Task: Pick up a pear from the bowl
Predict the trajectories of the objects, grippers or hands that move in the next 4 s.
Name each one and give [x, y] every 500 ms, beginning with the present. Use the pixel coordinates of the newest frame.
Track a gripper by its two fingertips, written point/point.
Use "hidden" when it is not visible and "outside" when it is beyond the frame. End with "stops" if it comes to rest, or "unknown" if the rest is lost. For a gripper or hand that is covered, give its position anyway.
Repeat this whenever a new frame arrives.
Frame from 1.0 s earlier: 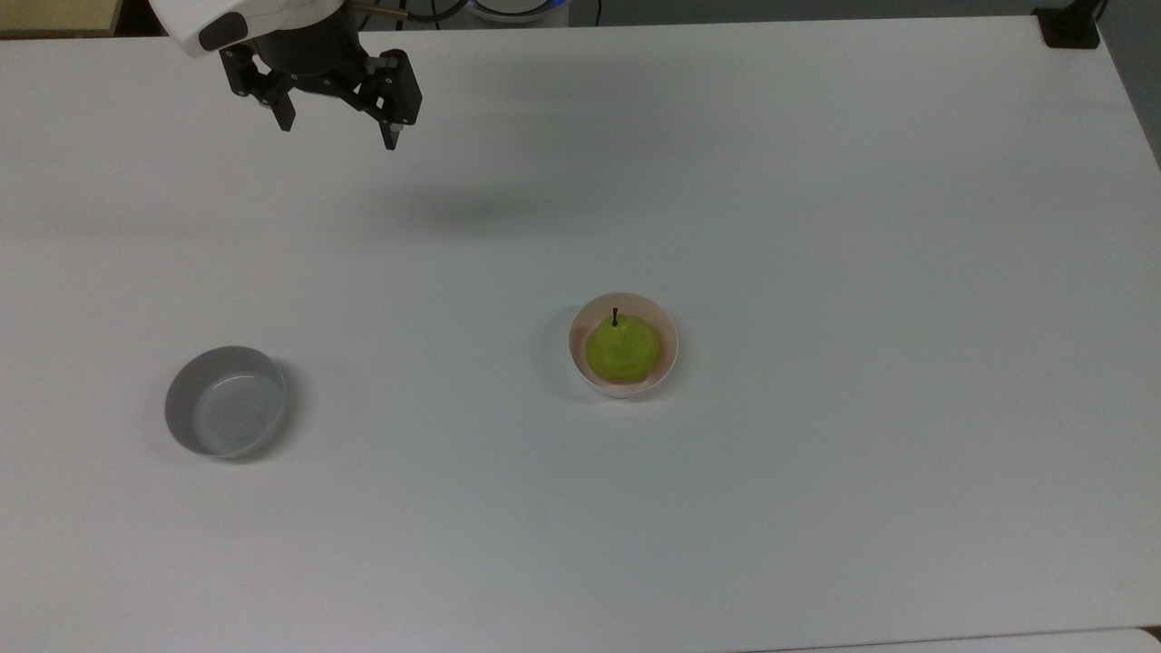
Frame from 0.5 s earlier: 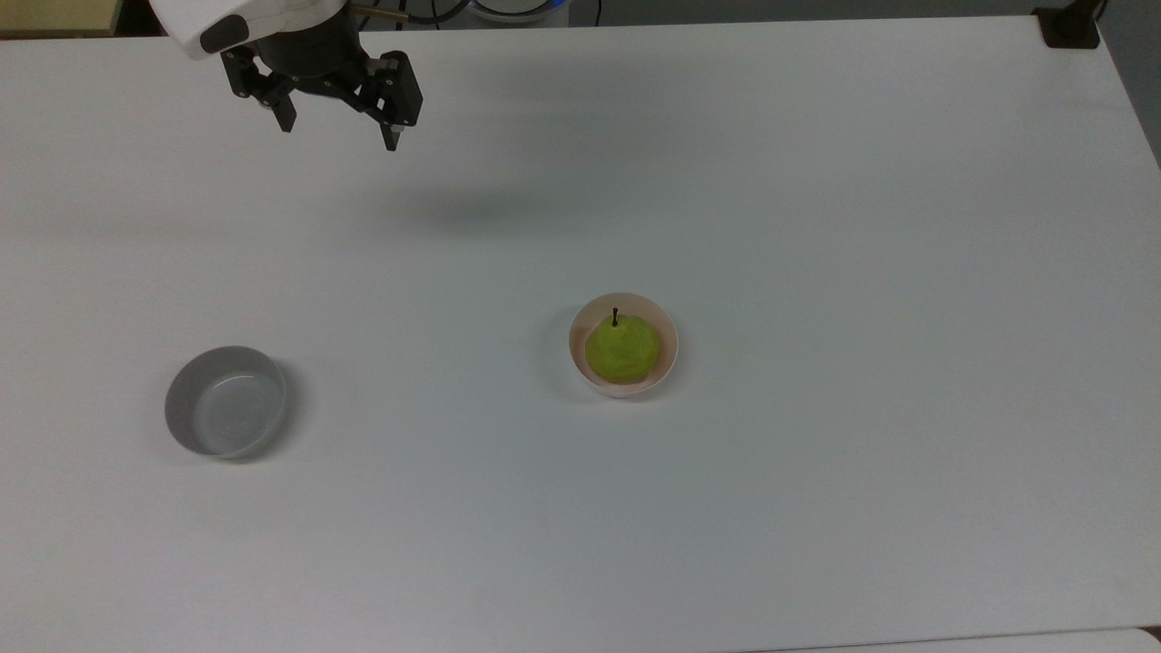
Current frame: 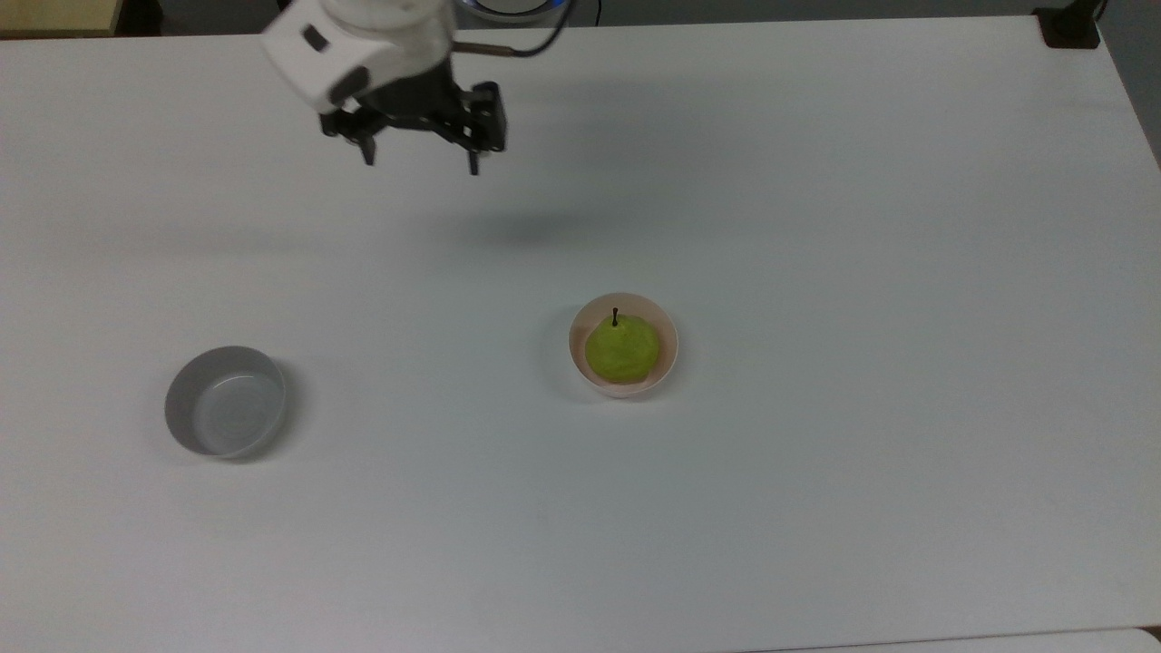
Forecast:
green pear: [622, 348] [622, 348] [622, 348] [622, 348] [621, 351] [604, 337] [450, 304] [366, 292] [382, 306]
gripper: [378, 157]/[472, 165] [526, 247]/[617, 246] [562, 312]/[645, 308] [583, 335]/[662, 330] [592, 341]/[655, 337] [584, 328]/[654, 326] [425, 289]/[496, 295] [333, 275]/[400, 284] [352, 292]/[415, 299]

